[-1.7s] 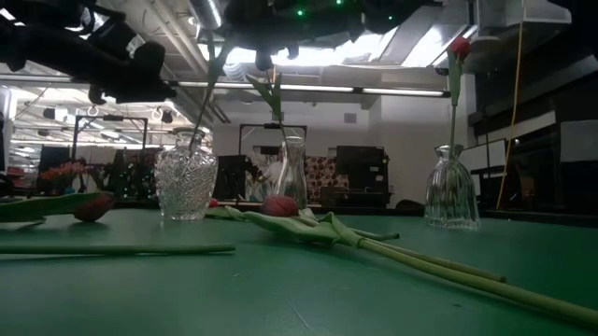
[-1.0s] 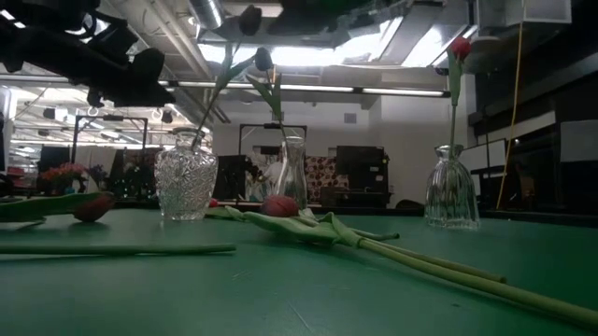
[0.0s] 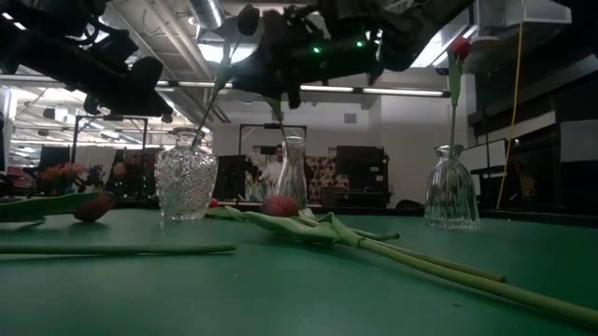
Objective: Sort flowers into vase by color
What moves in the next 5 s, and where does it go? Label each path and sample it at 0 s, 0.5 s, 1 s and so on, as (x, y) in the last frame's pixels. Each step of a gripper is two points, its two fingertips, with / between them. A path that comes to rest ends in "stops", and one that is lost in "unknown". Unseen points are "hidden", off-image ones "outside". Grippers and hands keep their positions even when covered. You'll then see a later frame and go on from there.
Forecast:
dark purple tulip: (216, 92) (214, 92) (213, 92) (202, 91) (201, 91) (201, 91) (203, 91) (214, 92) stops
robot's left gripper: (163, 113)/(172, 111) (163, 113)/(172, 111) (163, 113)/(172, 111) (160, 112)/(169, 111) (156, 111)/(166, 110) (156, 111)/(166, 111) (155, 111)/(165, 110) (153, 117)/(163, 116) (189, 103)/(192, 97) (200, 108)/(201, 101) (203, 88)/(207, 78)
robot's right gripper: (225, 69)/(233, 81) (208, 35)/(216, 48) (209, 22)/(217, 34) (181, 22)/(189, 33) (180, 22)/(189, 32) (182, 16)/(190, 24) (183, 25)/(201, 37) (223, 4)/(239, 6) outside outside outside

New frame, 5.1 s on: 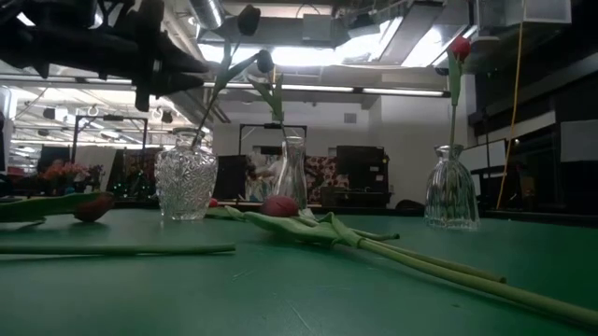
dark purple tulip: (216, 92) (216, 92) (216, 92) (216, 92) (216, 93) (216, 93) (215, 94) (212, 96) (210, 98) (204, 90) (197, 80)
robot's left gripper: (205, 81)/(208, 70) (204, 70)/(208, 57) (204, 64)/(207, 51) (204, 64)/(207, 51) (215, 89)/(218, 72) (211, 108)/(213, 93) (209, 117)/(211, 103) (218, 115)/(221, 103) (218, 111)/(220, 108) (208, 86)/(209, 85) (206, 83)/(207, 82)
robot's right gripper: outside outside outside outside outside/(469, 5) stops

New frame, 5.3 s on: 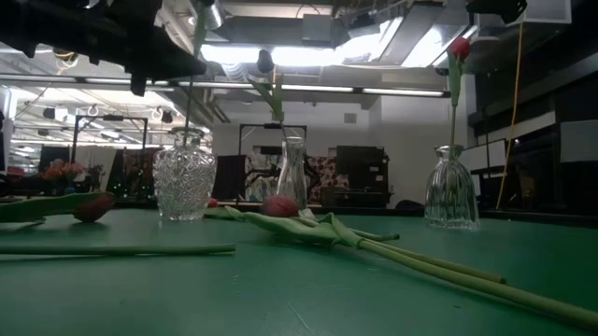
dark purple tulip: (192, 75) (181, 83) (177, 90) (182, 96) (192, 103) stops
robot's left gripper: (206, 68)/(206, 67) (188, 84)/(188, 83) (190, 88)/(191, 83) (195, 89)/(200, 77) (194, 105)/(200, 96) (191, 112)/(198, 106) (183, 101)/(189, 93) (177, 78)/(184, 65) (181, 68)/(183, 48) (182, 57)/(180, 34) (182, 58)/(180, 34)
robot's right gripper: outside/(471, 7) outside/(471, 7) outside/(461, 15) outside/(459, 12) outside/(459, 13) outside/(459, 14) outside/(459, 14) outside/(448, 18) outside/(393, 11) (334, 8)/(346, 34) (301, 144)/(333, 145)

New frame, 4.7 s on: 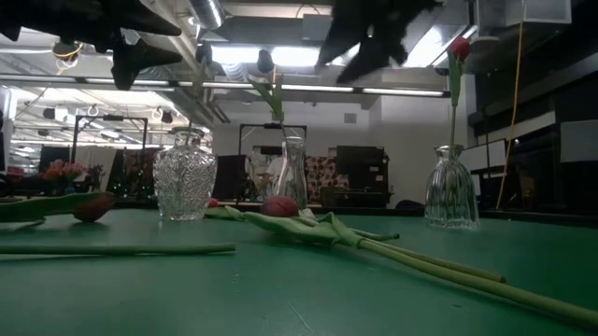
dark purple tulip: (313, 222) (313, 222) (313, 222) (313, 222) (305, 212) (295, 199) (285, 186) (282, 149) (286, 116) (289, 91) (291, 62)
robot's left gripper: (182, 57)/(180, 34) (181, 60)/(180, 37) (181, 61)/(179, 39) (181, 62)/(180, 39) (181, 62)/(180, 39) (181, 62)/(179, 39) (180, 67)/(179, 45) (180, 65)/(180, 43) (180, 65)/(180, 43) (181, 55)/(179, 32) (177, 33)/(170, 5)
robot's right gripper: (316, 71)/(339, 87) (292, 169)/(324, 169) (287, 203)/(319, 202) (292, 218)/(316, 217) (294, 212)/(296, 212) (264, 179)/(265, 179) (264, 165)/(266, 165) (273, 116)/(275, 117) (280, 85)/(281, 86) (282, 65)/(284, 65) (287, 32)/(288, 33)

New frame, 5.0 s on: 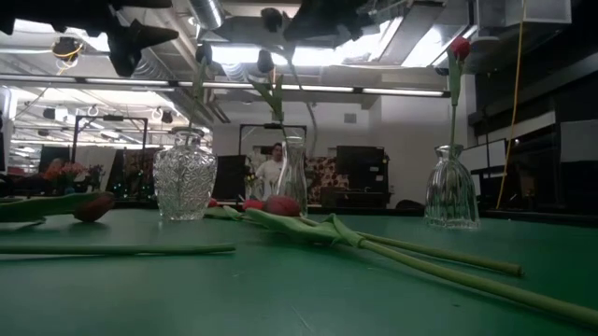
dark purple tulip: (291, 62) (283, 23) hidden hidden hidden hidden hidden (335, 7) stops
robot's left gripper: (177, 33)/(170, 5) (174, 7)/outside outside outside outside (306, 2)/outside (325, 9)/outside (325, 8)/outside (325, 12)/outside (326, 14)/outside (340, 32)/outside
robot's right gripper: (287, 32)/(288, 33) outside outside outside outside outside outside outside outside outside outside

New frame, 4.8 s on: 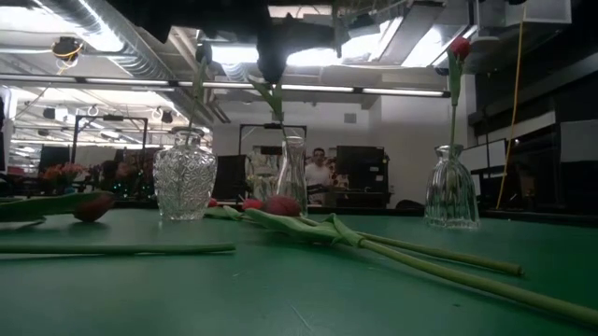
dark purple tulip: (335, 6) (337, 8) (338, 10) (339, 13) (340, 16) (340, 17) (341, 14) (328, 14) (292, 15) (265, 20) (270, 34)
robot's left gripper: (336, 32)/outside (340, 33)/outside (336, 47)/(334, 15) (337, 44)/(336, 20) (338, 33)/(338, 22) (339, 23)/(339, 22) (341, 15)/(341, 15) (341, 27)/(341, 27) (287, 18)/(287, 18) (278, 41)/(278, 41) (279, 64)/(279, 64)

